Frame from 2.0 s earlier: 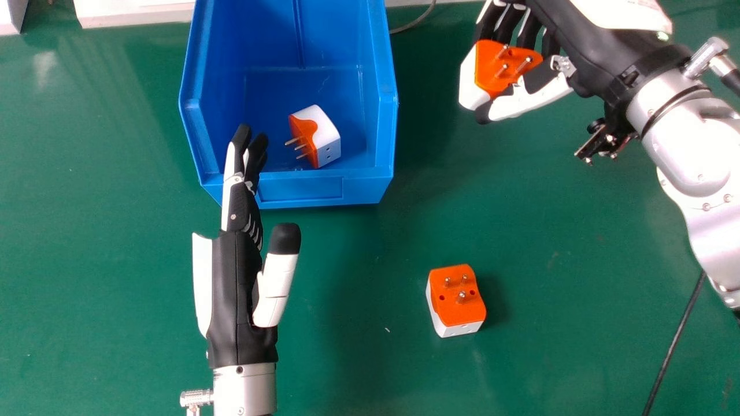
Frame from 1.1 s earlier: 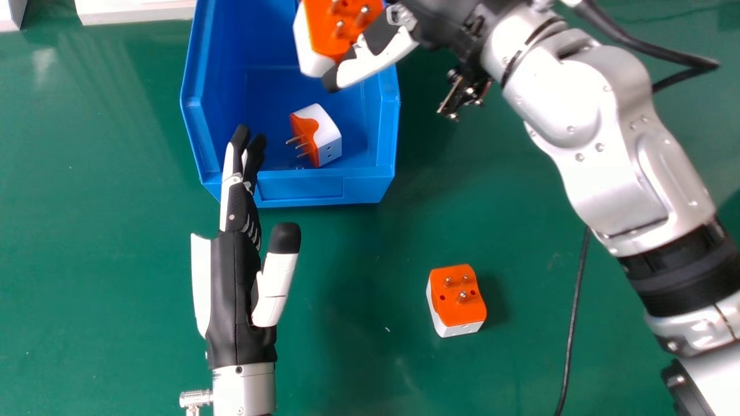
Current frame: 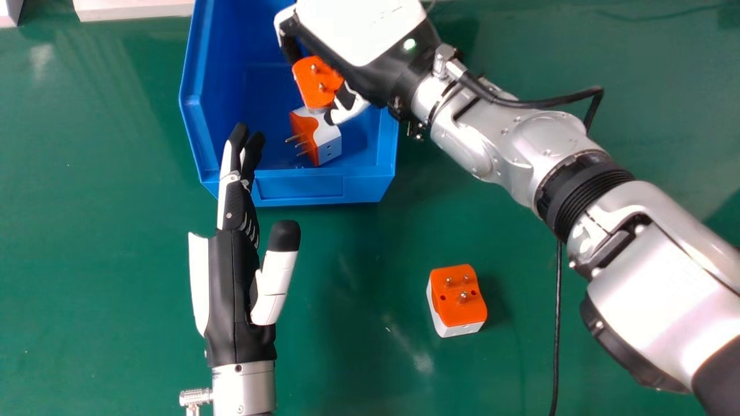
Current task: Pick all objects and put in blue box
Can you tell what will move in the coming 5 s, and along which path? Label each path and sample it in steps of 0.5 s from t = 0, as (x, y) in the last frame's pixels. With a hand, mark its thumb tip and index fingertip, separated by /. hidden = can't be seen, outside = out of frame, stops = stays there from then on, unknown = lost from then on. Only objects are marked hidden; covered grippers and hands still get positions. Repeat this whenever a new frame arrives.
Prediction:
blue plastic bin: (290, 95) (290, 95) (316, 95) (333, 95) stops
orange and white plug adapter: (320, 82) (332, 90) (355, 89) (367, 102) (358, 104) (352, 94) (352, 94) (352, 96) stops
orange and white plug adapter: (314, 135) (314, 135) (334, 137) (335, 142) (324, 146) (324, 146) (323, 147) stops
left robot hand: (286, 225)/(240, 128) (286, 225)/(240, 127) (286, 225)/(241, 127) (290, 225)/(245, 127) (293, 225)/(247, 126) (291, 227)/(247, 128) (288, 231)/(245, 133) (287, 238)/(246, 141) (289, 245)/(250, 145) stops
right robot hand: (331, 118)/(294, 60) (348, 122)/(306, 67) (371, 119)/(331, 66) (395, 117)/(342, 53) (408, 122)/(328, 24) (408, 146)/(330, 15) (402, 196)/(365, 34) (410, 251)/(406, 72) (411, 312)/(417, 150) (413, 349)/(426, 201) (415, 352)/(431, 213)

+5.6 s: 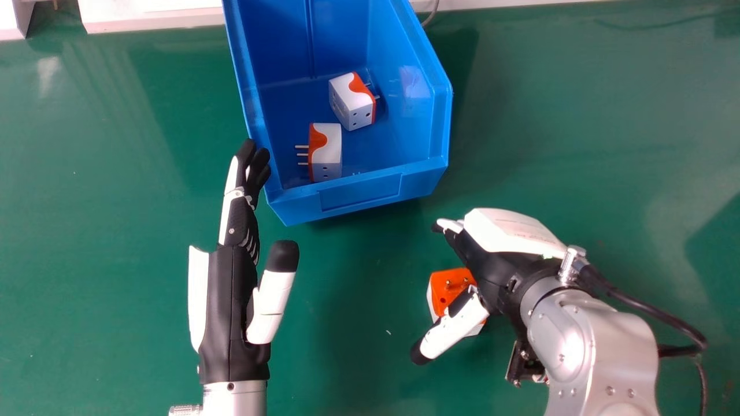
orange and white plug adapter: (456, 300) (456, 300) (456, 300) (456, 304) (454, 318) (450, 331) (444, 312) (436, 281) (428, 266) (424, 241) (416, 186)
right robot hand: (419, 356)/(437, 226) (416, 371)/(431, 244) (412, 374)/(424, 250) (418, 366)/(425, 248) (429, 366)/(429, 259) (429, 368)/(429, 274) (423, 348)/(427, 264) (414, 318)/(424, 241) (404, 307)/(418, 228) (399, 286)/(415, 205) (393, 235)/(406, 147)

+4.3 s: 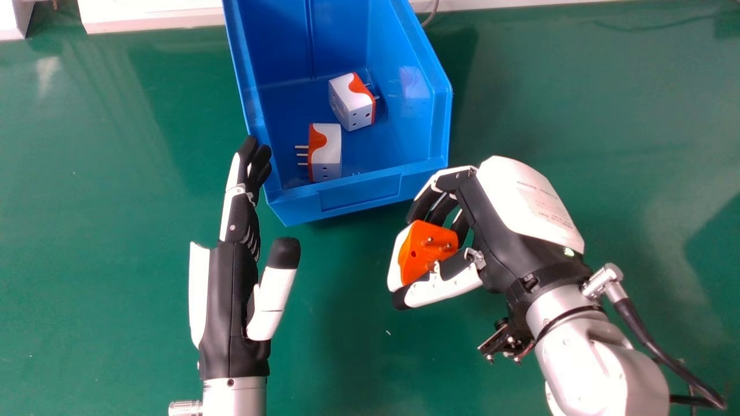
blue plastic bin: (335, 101) (335, 101) (335, 101) (335, 99) (335, 97) (340, 95) (350, 93) (364, 92) (373, 93) stops
orange and white plug adapter: (353, 101) (353, 101) (353, 101) hidden hidden (358, 94) (363, 92) (373, 90) (377, 87) stops
orange and white plug adapter: (423, 257) (424, 217) (404, 140) (367, 93) (344, 86) (364, 94) (389, 94) (404, 92) (413, 117) (422, 126) (429, 128)
orange and white plug adapter: (324, 153) (324, 153) (324, 153) (325, 151) (325, 149) (330, 147) (340, 144) (355, 143) stops
left robot hand: (286, 243)/(251, 140) (286, 243)/(251, 140) (287, 239)/(251, 139) (288, 234)/(250, 135) (287, 228)/(248, 131) (292, 223)/(252, 125) (296, 221)/(254, 124) (293, 221)/(253, 124) (293, 221)/(252, 124) (292, 223)/(251, 125) (290, 228)/(250, 131)
right robot hand: (399, 300)/(414, 221) (400, 263)/(417, 180) (382, 192)/(390, 98) (348, 144)/(349, 50) (334, 135)/(320, 49) (365, 138)/(337, 65) (396, 135)/(364, 72) (413, 130)/(379, 65) (438, 118)/(377, 16) (423, 112)/(374, 2) (382, 92)/(382, 0)

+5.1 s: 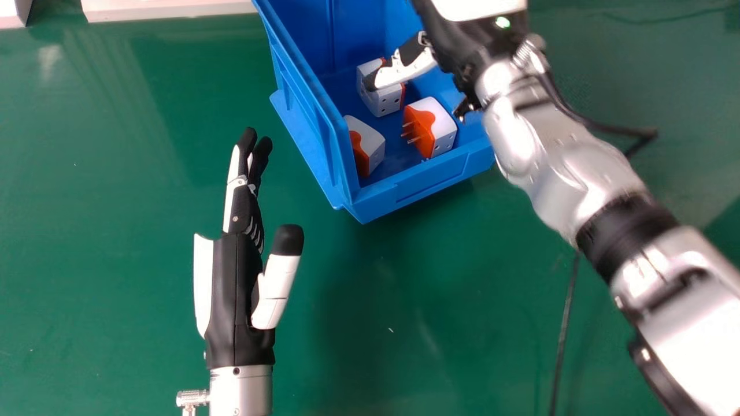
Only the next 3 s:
left robot hand: (289, 230)/(250, 133) (287, 238)/(251, 139) (288, 244)/(254, 144) (288, 254)/(254, 154) (281, 255)/(249, 156) (283, 256)/(254, 156) (286, 257)/(259, 156)
right robot hand: (369, 83)/(387, 0) (387, 136)/(482, 2) (420, 167)/(538, 33) (491, 183)/(567, 88) (518, 190)/(577, 100) (526, 195)/(580, 105) (531, 198)/(582, 109)

